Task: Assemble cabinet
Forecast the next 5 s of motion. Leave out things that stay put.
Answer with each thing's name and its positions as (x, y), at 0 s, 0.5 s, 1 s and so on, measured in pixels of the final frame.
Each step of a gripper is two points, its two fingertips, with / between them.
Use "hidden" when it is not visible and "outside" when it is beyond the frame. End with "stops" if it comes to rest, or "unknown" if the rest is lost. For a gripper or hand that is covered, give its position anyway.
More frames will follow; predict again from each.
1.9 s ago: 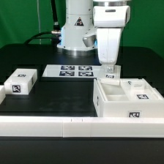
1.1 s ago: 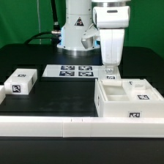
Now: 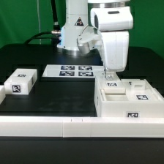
white cabinet door with handle: (110, 81) (110, 82) (112, 86) (114, 90) (114, 91) stops
gripper: (108, 78)/(108, 77) (109, 79)/(108, 78) (111, 84)/(111, 83) (114, 89)/(113, 87) (115, 91)/(112, 85) (117, 95)/(110, 82) (115, 78)/(119, 68) (114, 79)/(121, 69) (106, 75)/(132, 68) (106, 74)/(139, 69) (110, 77)/(143, 75)

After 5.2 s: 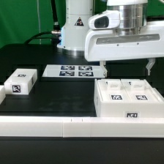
white cabinet door with handle: (114, 91) (114, 91) (114, 91) (114, 91) (114, 91) (114, 91) (114, 91) (114, 91) (113, 91) (110, 91) (110, 91)
white cabinet body: (127, 99) (127, 99) (127, 99) (127, 99) (127, 99) (127, 99) (127, 99) (127, 99) (126, 99) (123, 99) (123, 99)
white cabinet door with handle: (137, 91) (137, 91) (137, 91) (137, 91) (137, 91) (137, 91) (137, 91) (137, 91) (137, 92) (134, 92) (134, 92)
gripper: (110, 77)/(143, 76) (110, 79)/(142, 79) (102, 81)/(134, 81) (101, 87)/(133, 86) (101, 91)/(132, 90) (106, 92)/(137, 91) (102, 92)/(133, 92) (101, 93)/(131, 92) (110, 93)/(120, 92) (116, 92)/(116, 92) (116, 87)/(116, 87)

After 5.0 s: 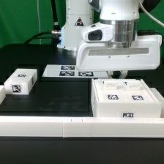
white cabinet door with handle: (110, 91) (110, 91) (110, 91) (110, 91) (110, 91) (110, 91) (109, 91) (110, 89) (113, 86) (115, 82) (115, 82)
white cabinet body: (123, 99) (123, 99) (123, 99) (123, 99) (123, 99) (123, 98) (122, 98) (123, 97) (125, 93) (127, 90) (126, 89)
white cabinet door with handle: (134, 92) (134, 92) (134, 92) (134, 92) (133, 92) (133, 92) (132, 91) (133, 90) (136, 86) (139, 82) (140, 82)
gripper: (116, 87)/(116, 87) (114, 84)/(117, 84) (100, 88)/(127, 87) (98, 90)/(128, 89) (100, 93)/(131, 92) (100, 93)/(123, 93) (108, 93)/(115, 93) (110, 88)/(116, 87) (111, 79)/(118, 79) (115, 71)/(122, 71) (116, 66)/(122, 66)

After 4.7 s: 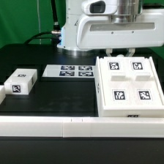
white cabinet door with handle: (116, 81) (115, 82) (111, 81) (111, 80) (111, 79) (113, 78) (115, 83) (113, 93) stops
white cabinet body: (127, 88) (126, 89) (123, 86) (122, 84) (120, 82) (120, 79) (122, 81) (123, 88) stops
white cabinet door with handle: (141, 81) (139, 83) (136, 81) (136, 80) (136, 80) (137, 79) (140, 83) (143, 92) (145, 93) stops
gripper: (116, 65)/(123, 65) (114, 71)/(121, 71) (113, 62)/(119, 62) (114, 60)/(119, 60) (112, 50)/(115, 50) (114, 50)/(115, 50) (122, 44)/(122, 44) (133, 49)/(133, 49) (129, 51)/(137, 51) (114, 52)/(147, 50) (114, 56)/(145, 55)

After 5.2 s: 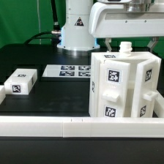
white rectangular cabinet top: (21, 81) (21, 81) (21, 81) (21, 81) (21, 81) (21, 81) (21, 81) (21, 81) (21, 81) (22, 80) (35, 57)
gripper: (114, 56)/(144, 55) (86, 59)/(117, 59) (60, 62)/(91, 61) (32, 60)/(63, 61) (10, 59)/(41, 60) (0, 65)/(31, 65) (4, 70)/(34, 71) (6, 76)/(36, 76) (10, 77)/(32, 77) (11, 77)/(31, 77) (24, 54)/(46, 53)

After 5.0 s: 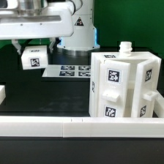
white rectangular cabinet top: (35, 57) (50, 44) (64, 32) (74, 30) (92, 31) (111, 31) (123, 33) (127, 35) (126, 35) (129, 40) (129, 44)
gripper: (24, 54)/(46, 53) (47, 29)/(70, 29) (55, 26)/(80, 26) (67, 22)/(93, 23) (91, 19)/(120, 20) (97, 24)/(127, 24) (106, 31)/(136, 32) (108, 31)/(138, 32) (108, 31)/(138, 31) (112, 37)/(141, 37) (111, 40)/(140, 40)

